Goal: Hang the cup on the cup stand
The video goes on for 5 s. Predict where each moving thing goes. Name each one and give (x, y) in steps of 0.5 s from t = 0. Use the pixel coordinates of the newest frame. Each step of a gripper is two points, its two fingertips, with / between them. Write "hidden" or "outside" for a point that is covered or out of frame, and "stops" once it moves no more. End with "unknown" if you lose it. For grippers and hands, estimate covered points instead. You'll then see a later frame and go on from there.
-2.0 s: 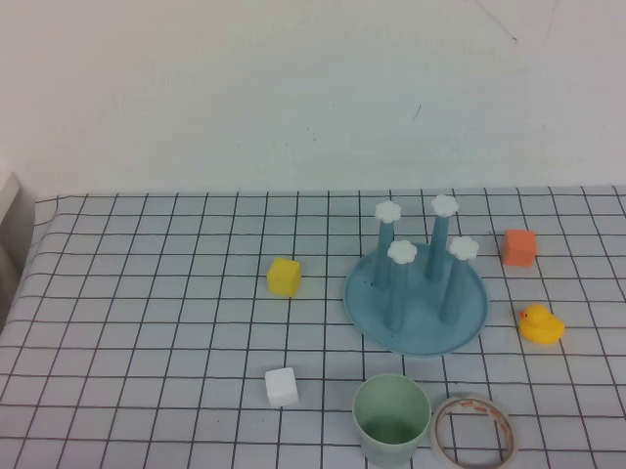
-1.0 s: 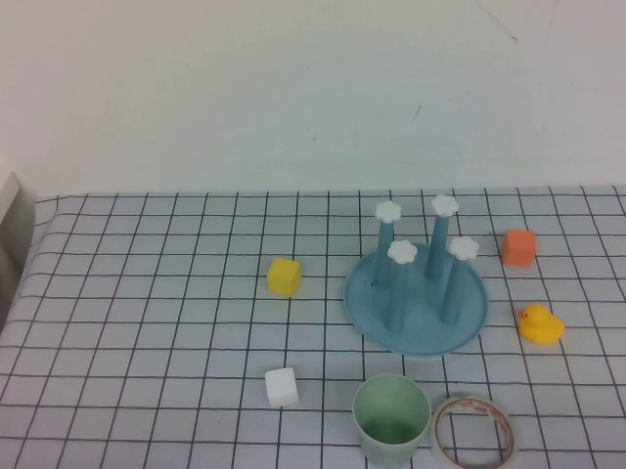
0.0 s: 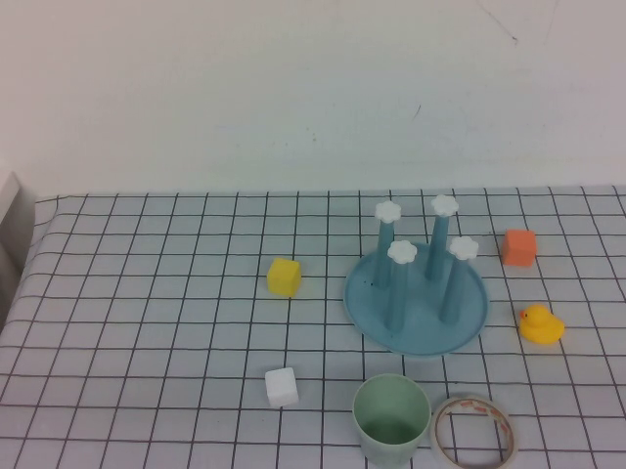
pale green cup: (391, 420) (391, 420) (391, 420) (391, 420) (391, 420) (391, 420) (394, 416) (387, 250) (440, 218) (437, 304) (440, 201)
robot's left gripper: outside outside outside outside outside outside outside outside outside (1, 263)/(1, 263) (166, 251)/(168, 249)
robot's right gripper: outside outside outside (582, 368)/(582, 368) (420, 380)/(431, 359) (399, 416)/(416, 386) (403, 394)/(404, 393) (407, 224)/(408, 223) (468, 187)/(470, 186) (470, 274)/(472, 272) (481, 180)/(483, 179)

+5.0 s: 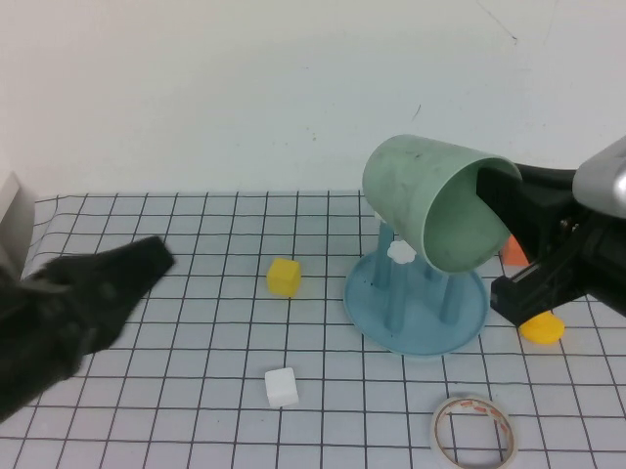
pale green cup: (440, 201) (419, 221) (358, 198) (307, 229) (302, 228) (285, 198) (290, 158) (331, 167) (371, 176) (392, 176) (386, 187)
robot's left gripper: (166, 251)/(168, 249) (306, 252)/(337, 196) (327, 223)/(353, 154) (311, 214)/(340, 150) (308, 205)/(334, 156) (278, 187)/(313, 152) (300, 74)/(355, 81) (362, 86)/(407, 112) (411, 128)/(443, 164) (406, 135)/(439, 166) (387, 158)/(424, 179)
robot's right gripper: (481, 180)/(483, 179) (464, 182)/(466, 180) (393, 151)/(395, 148) (342, 185)/(343, 183) (336, 202)/(340, 192) (344, 283)/(370, 230) (458, 401)/(459, 398) (542, 418)/(542, 418) (570, 381)/(570, 381) (575, 372)/(575, 372) (575, 373)/(575, 373)

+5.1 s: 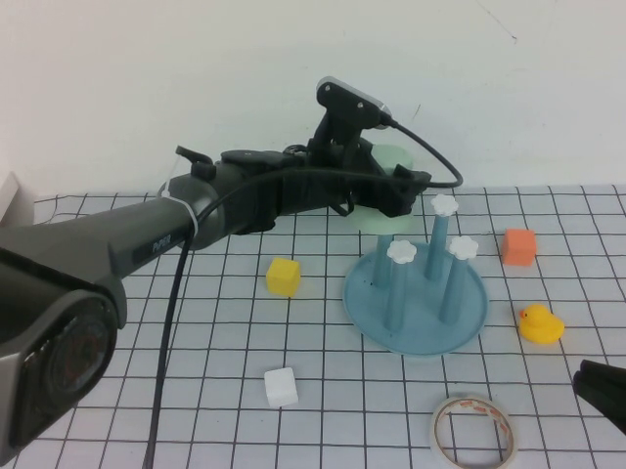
pale green cup: (384, 190) (391, 236) (377, 237) (388, 237) (377, 237) stops
robot's left gripper: (387, 158)/(424, 178) (389, 105)/(422, 121) outside outside outside (52, 250)/(52, 250) outside outside outside outside outside
robot's right gripper: (575, 373)/(575, 373) (578, 368)/(578, 368) outside outside outside stops

